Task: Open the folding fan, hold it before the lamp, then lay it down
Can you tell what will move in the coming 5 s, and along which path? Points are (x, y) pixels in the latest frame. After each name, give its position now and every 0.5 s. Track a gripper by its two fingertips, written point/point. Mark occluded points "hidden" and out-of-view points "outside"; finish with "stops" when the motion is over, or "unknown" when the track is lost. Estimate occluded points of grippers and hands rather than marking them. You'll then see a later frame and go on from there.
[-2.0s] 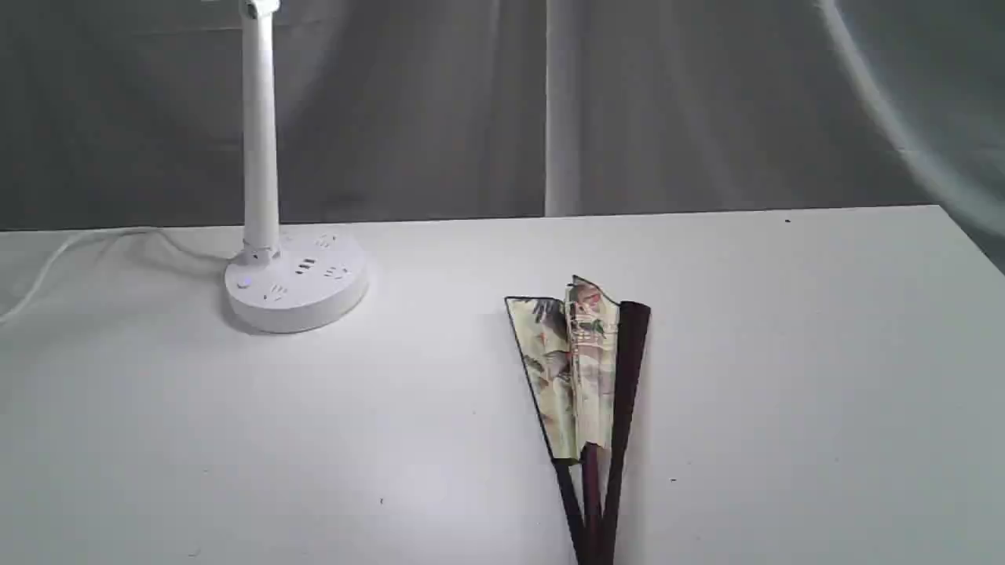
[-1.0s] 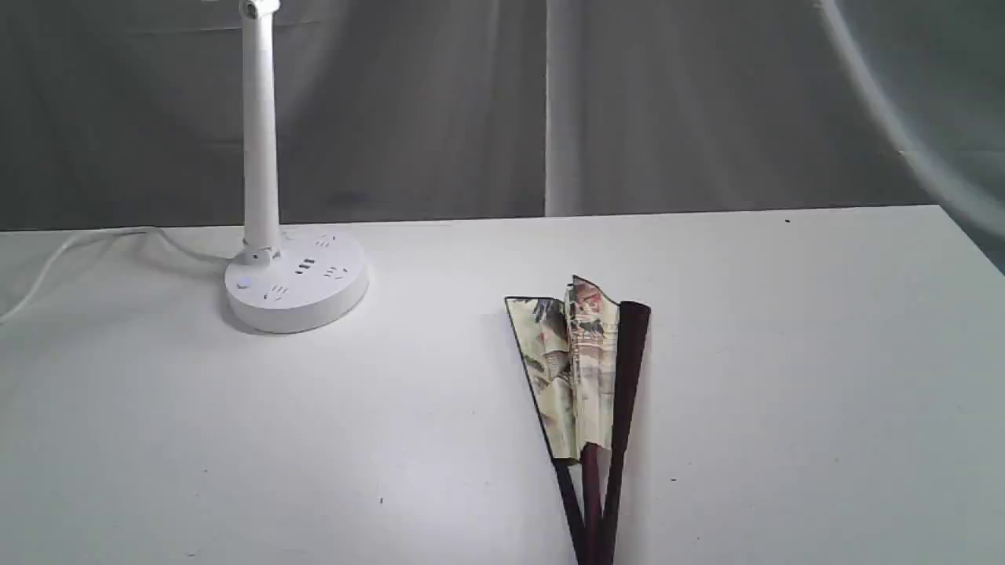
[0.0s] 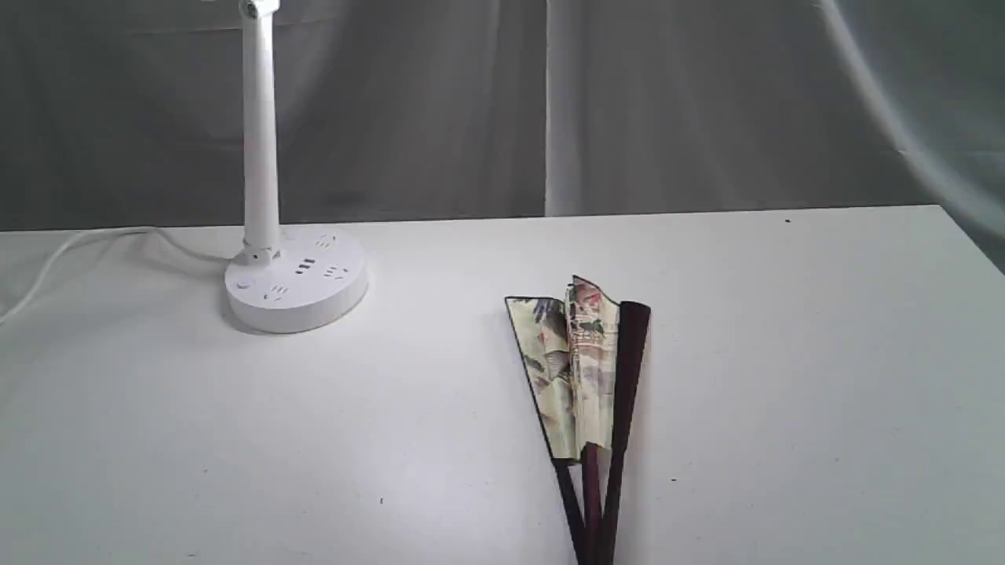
painted folding fan: (584, 399) (584, 399) (584, 399) (584, 399) (584, 399) (584, 399) (582, 399) (580, 399) (566, 397) (547, 395) (534, 391)
robot's right gripper: outside outside outside outside (869, 344)/(869, 344) (717, 368)/(728, 370) (593, 368)/(661, 389) (567, 402)/(635, 427) (569, 400)/(603, 419) (577, 407)/(592, 415) (568, 381)/(583, 384)

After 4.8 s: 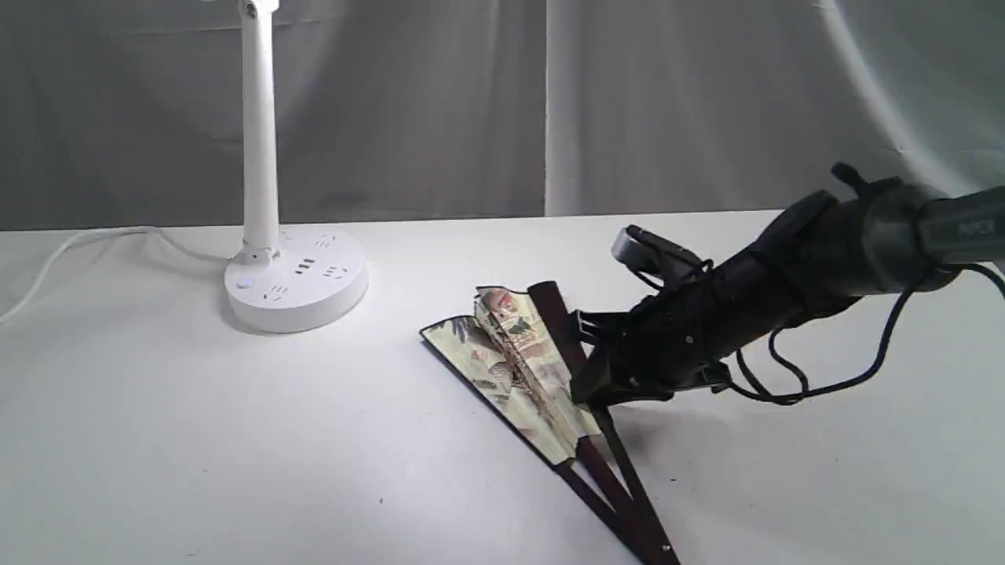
painted folding fan: (543, 394) (520, 388) (494, 337) (478, 331) (481, 333) (498, 362) (514, 390) (516, 400) (488, 389) (465, 374) (452, 364)
robot's left gripper: outside outside outside outside outside (80, 384)/(80, 384) (182, 460)/(182, 460) (269, 428)/(270, 427) (326, 427)/(340, 401) (403, 428)/(416, 404) (390, 403)/(411, 353)
robot's right gripper: (576, 396)/(592, 401) (555, 385)/(568, 386) (533, 353)/(543, 353) (523, 283)/(527, 283) (525, 290)/(529, 289) (535, 309)/(539, 307) (548, 390)/(553, 389) (543, 411)/(548, 413) (518, 395)/(523, 398) (488, 355)/(492, 359) (478, 340)/(481, 345)

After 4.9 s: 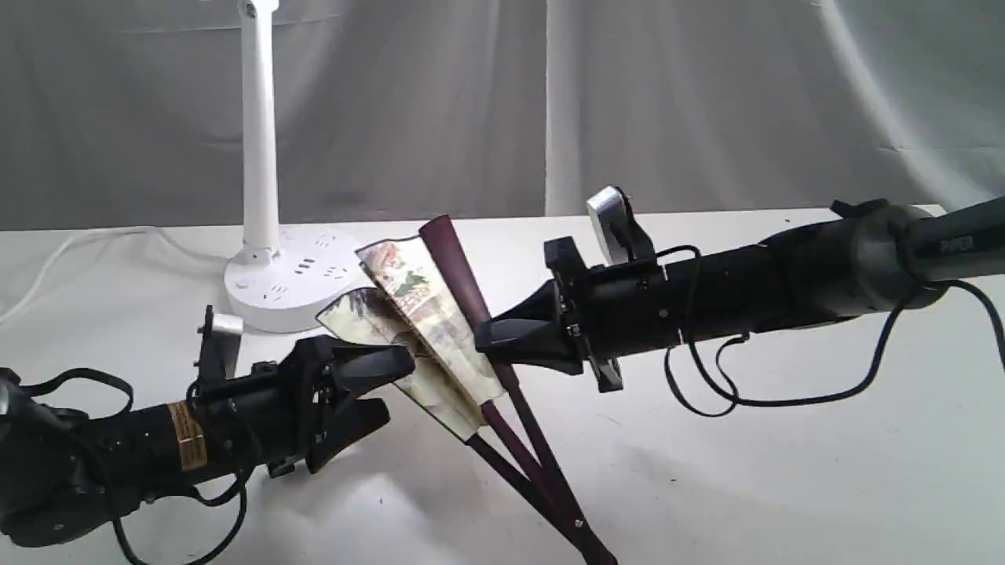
painted folding fan: (452, 364) (452, 362) (452, 360) (452, 359) (452, 359) (452, 358) (452, 359) (452, 360) (454, 366) (456, 373) (468, 384)
robot's left gripper: (391, 407)/(413, 359) (389, 367)/(405, 316) (391, 363)/(404, 321) (387, 348)/(398, 309) (381, 352)/(391, 322) (391, 334)/(400, 306) (402, 346)/(414, 317) (407, 326)/(410, 317) (410, 329)/(414, 320) (425, 326)/(426, 325) (433, 348)/(434, 346)
robot's right gripper: (477, 340)/(480, 345) (478, 341)/(480, 346) (476, 331)/(479, 336) (476, 330)/(479, 336) (476, 330)/(478, 335) (476, 330)/(478, 335) (476, 330)/(478, 334) (477, 335)/(480, 340) (477, 337)/(480, 342) (469, 330)/(488, 362) (496, 296)/(519, 328)

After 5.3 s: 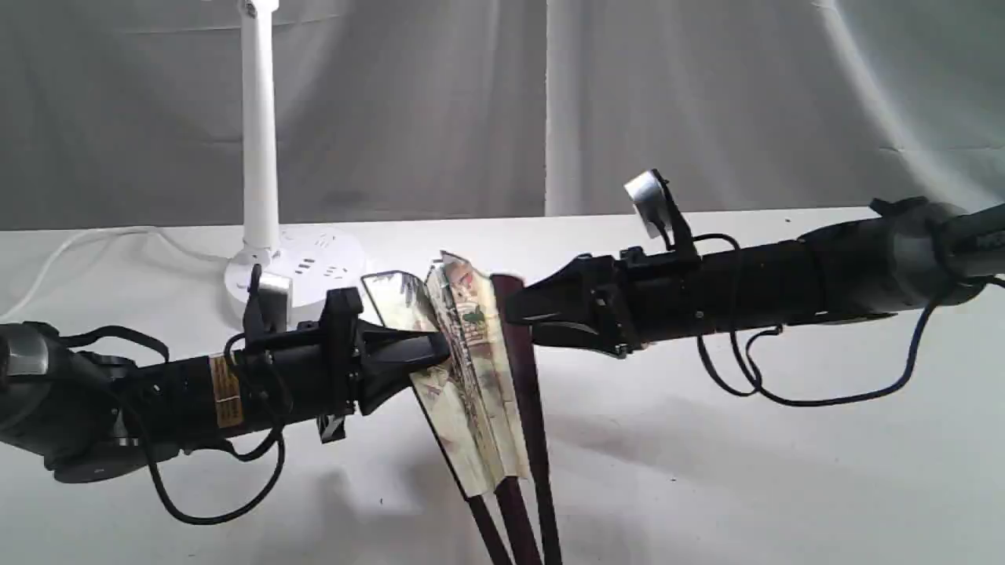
painted folding fan: (476, 391) (477, 393) (479, 403) (479, 377) (479, 375) (478, 375) (475, 375) (476, 375) (477, 372) (476, 368) (468, 366)
robot's left gripper: (449, 349)/(449, 347) (451, 350)/(451, 349) (454, 362)/(455, 360) (457, 341)/(457, 340) (457, 335)/(457, 333) (457, 335)/(457, 333) (457, 340)/(457, 338) (457, 340)/(457, 338) (455, 328)/(455, 326) (451, 334)/(452, 333) (452, 337)/(452, 335)
robot's right gripper: (502, 309)/(527, 331) (550, 286)/(575, 313) (534, 285)/(562, 315) (508, 301)/(543, 330) (507, 289)/(531, 317) (497, 281)/(515, 306) (503, 284)/(507, 291) (503, 284)/(507, 291) (496, 274)/(514, 305) (499, 267)/(512, 291) (462, 277)/(482, 309)

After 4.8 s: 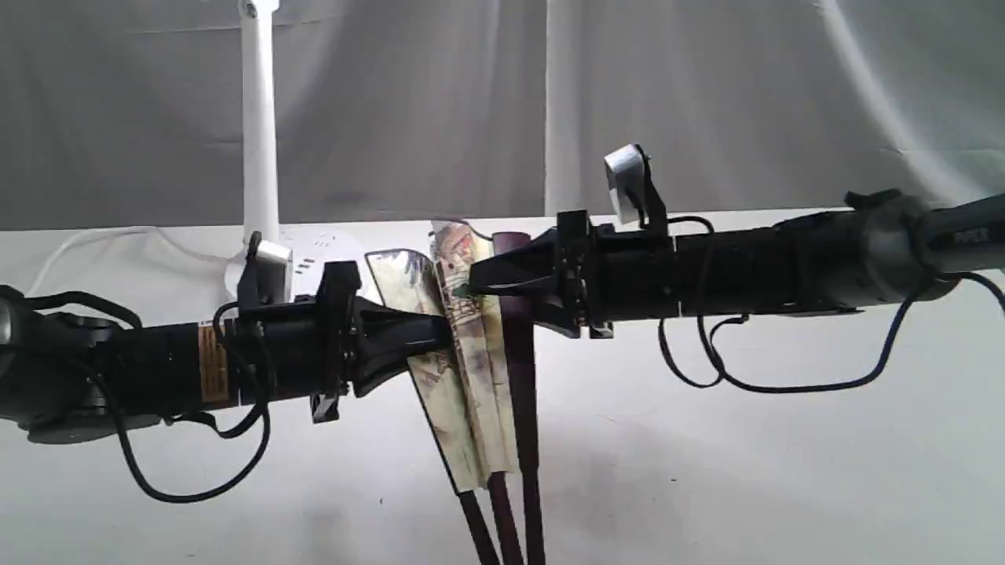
painted folding fan: (468, 367) (470, 364) (474, 359) (488, 351) (506, 341) (510, 337) (515, 317) (539, 290) (529, 279) (518, 276) (519, 285)
robot's left gripper: (451, 336)/(452, 335) (452, 337)/(452, 336) (451, 337)/(451, 335) (448, 315)/(448, 314) (439, 323)/(440, 322) (437, 322)/(438, 320) (395, 312)/(395, 310) (366, 306)/(366, 304) (323, 297)/(323, 295) (289, 290)/(289, 288) (280, 327)/(280, 325)
robot's right gripper: (470, 279)/(485, 303) (471, 285)/(474, 289) (486, 276)/(487, 279) (507, 256)/(508, 259) (544, 250)/(545, 253) (556, 250)/(557, 253) (614, 233)/(615, 236) (706, 213)/(707, 217) (742, 267)/(742, 272) (770, 266)/(769, 271) (776, 271)/(776, 276)

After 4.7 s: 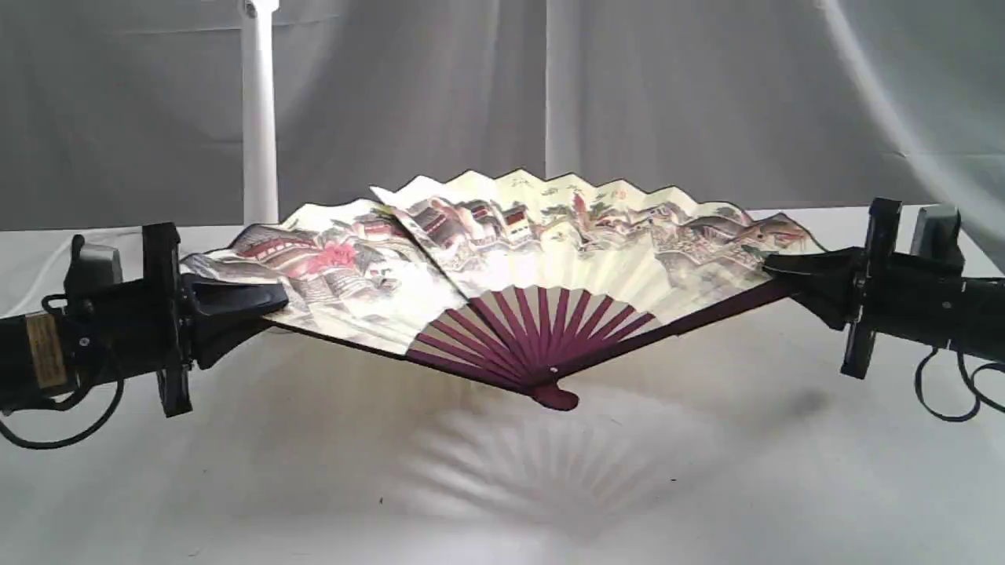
painted folding fan: (515, 275) (521, 291) (528, 303) (535, 281) (531, 238) (532, 196) (535, 156) (534, 133) (537, 116) (525, 93) (526, 97)
robot's left gripper: (283, 299)/(283, 297) (280, 333)/(280, 331) (281, 347)/(281, 346) (283, 343)/(283, 341) (269, 296)/(269, 294) (253, 250)/(253, 248) (245, 224)/(245, 222) (240, 208)/(239, 206) (237, 201)/(236, 198) (222, 166)/(221, 164) (225, 174)/(225, 172)
robot's right gripper: (770, 270)/(770, 275) (781, 283)/(780, 288) (797, 300)/(797, 305) (815, 278)/(814, 283) (826, 238)/(825, 245) (836, 201)/(835, 208) (855, 147)/(853, 154) (858, 122)/(857, 128) (864, 103)/(863, 109) (869, 86)/(868, 93) (869, 87)/(867, 94)

